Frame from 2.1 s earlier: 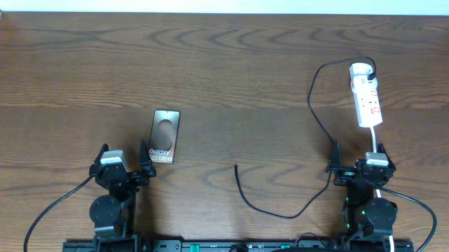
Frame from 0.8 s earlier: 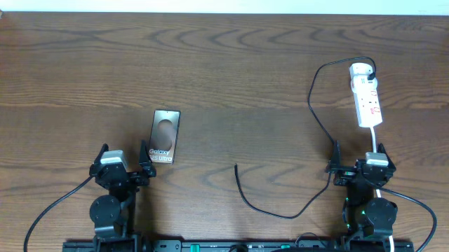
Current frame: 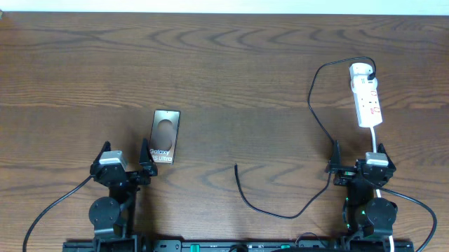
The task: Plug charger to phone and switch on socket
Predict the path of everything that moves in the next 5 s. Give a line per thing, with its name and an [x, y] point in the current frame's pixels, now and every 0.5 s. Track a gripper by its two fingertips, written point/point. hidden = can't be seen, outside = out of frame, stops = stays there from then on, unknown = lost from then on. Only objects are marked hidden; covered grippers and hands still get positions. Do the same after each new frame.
robot's left gripper: [112, 143]/[146, 141] [106, 102]/[143, 101] [135, 94]/[163, 90] [144, 103]/[161, 99] [129, 118]/[162, 114] [138, 120]/[170, 119] [139, 121]/[171, 120] [143, 128]/[175, 128] [146, 128]/[177, 128] [147, 136]/[178, 137] [147, 129]/[177, 130]

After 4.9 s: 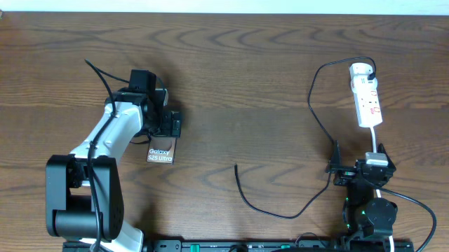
robot's left gripper: [148, 130]/[178, 130] [145, 129]/[176, 130] [146, 134]/[177, 135] [153, 138]/[182, 141] stops

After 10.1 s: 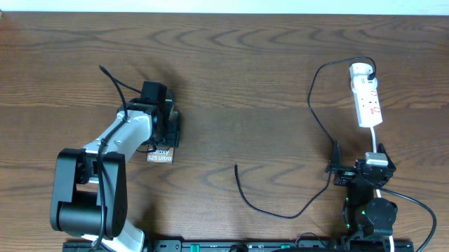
Galaxy S25 Ultra phone: [163, 137] [163, 137] [163, 137] [163, 132] [165, 118] [167, 111] [171, 113] [169, 115] [166, 114] [143, 127] [128, 143]
robot's left gripper: [154, 139]/[175, 141] [154, 139]/[175, 141] [154, 139]/[175, 141] [154, 140]/[176, 141] [158, 123]/[181, 122] [159, 118]/[176, 102] [178, 125]/[176, 99] [173, 126]/[164, 97] [173, 126]/[164, 97] [141, 137]/[137, 110] [125, 158]/[126, 132]

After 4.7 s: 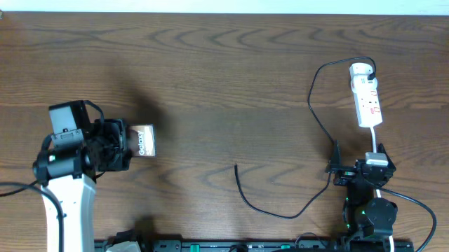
Galaxy S25 Ultra phone: [128, 140] [127, 146] [127, 146] [128, 143] [128, 143] [133, 143] [148, 143] [150, 140] [167, 132] [175, 131] [184, 130]
robot's left gripper: [128, 152]/[126, 126] [126, 158]/[126, 132] [126, 158]/[126, 132] [127, 154]/[127, 129] [127, 154]/[127, 128] [127, 154]/[128, 128] [146, 155]/[150, 131] [149, 151]/[152, 127] [167, 143]/[169, 118] [180, 142]/[180, 118] [194, 140]/[194, 115]
robot's right gripper: [337, 141]/[377, 145] [341, 141]/[382, 146] [341, 137]/[383, 141] [333, 122]/[377, 114] [283, 75]/[299, 73] [244, 88]/[250, 108] [207, 117]/[218, 124] [202, 128]/[212, 126] [197, 133]/[206, 131] [193, 136]/[203, 132] [191, 136]/[201, 132]

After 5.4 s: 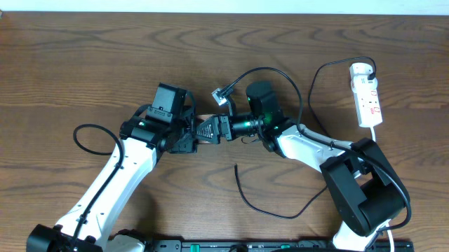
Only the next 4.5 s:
robot's right gripper: [191, 133]/[202, 130] [187, 133]/[200, 133] [186, 134]/[196, 133] stops

